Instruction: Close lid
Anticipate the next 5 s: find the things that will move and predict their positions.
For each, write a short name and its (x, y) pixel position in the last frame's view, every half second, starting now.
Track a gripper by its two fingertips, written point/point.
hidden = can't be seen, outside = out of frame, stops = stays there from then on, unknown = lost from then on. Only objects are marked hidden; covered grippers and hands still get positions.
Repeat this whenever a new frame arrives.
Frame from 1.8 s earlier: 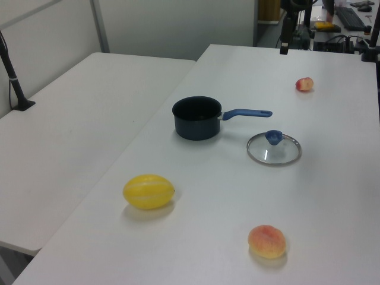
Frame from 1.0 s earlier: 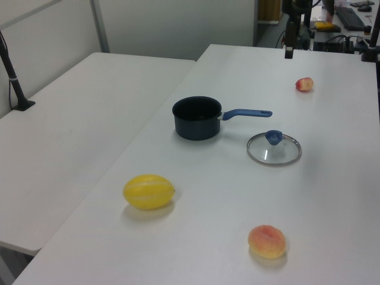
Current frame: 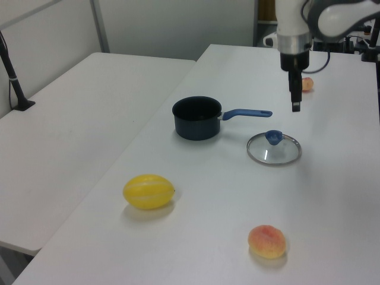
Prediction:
glass lid with blue knob: (274, 148) (274, 148) (274, 148) (274, 148) (274, 148) (274, 149) (274, 147) (267, 130) (255, 102) (238, 85) (216, 89)
gripper: (294, 97)/(296, 112) (285, 115)/(287, 131) (274, 128)/(274, 143) (273, 130)/(273, 145) (273, 134)/(273, 146) (272, 134)/(273, 146) (273, 137)/(275, 149) (268, 118)/(268, 130) (255, 83)/(251, 93) (242, 68)/(235, 77) (221, 75)/(213, 83)

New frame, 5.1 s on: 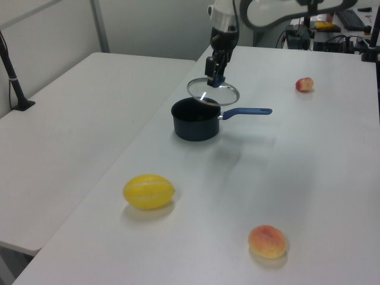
glass lid with blue knob: (213, 91) (200, 95) (196, 97) (196, 101) (198, 102) (198, 102) (198, 103) (198, 104) (199, 106) stops
gripper: (219, 78)/(211, 85) (208, 83)/(198, 90) (203, 85)/(193, 92) (203, 89)/(193, 96) (206, 90)/(195, 97) (206, 90)/(196, 97) (205, 90)/(195, 98) (205, 92)/(195, 100) (205, 93)/(195, 101) (206, 94)/(195, 103) (208, 90)/(194, 103)

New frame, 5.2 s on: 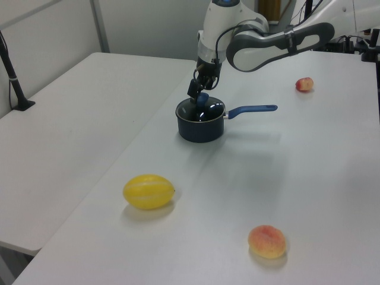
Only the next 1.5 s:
gripper: (208, 90)/(194, 102) (219, 62)/(203, 74) (268, 44)/(252, 56) (294, 45)/(282, 56)

